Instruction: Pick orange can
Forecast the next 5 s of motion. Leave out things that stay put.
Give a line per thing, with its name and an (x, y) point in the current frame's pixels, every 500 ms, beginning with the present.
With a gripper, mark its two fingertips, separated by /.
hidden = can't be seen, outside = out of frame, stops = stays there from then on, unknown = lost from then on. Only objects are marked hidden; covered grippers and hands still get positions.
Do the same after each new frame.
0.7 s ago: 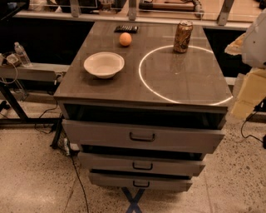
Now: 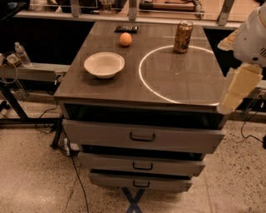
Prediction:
robot gripper: (222, 111)/(219, 99) (209, 88)/(207, 78) (195, 64)/(195, 57) (194, 63)/(194, 56) (190, 63)/(192, 53) (185, 53)/(188, 44) (181, 49)/(184, 39) (176, 47)/(180, 37) (170, 46)/(176, 35) (171, 43)/(176, 35) (170, 40)/(174, 36)

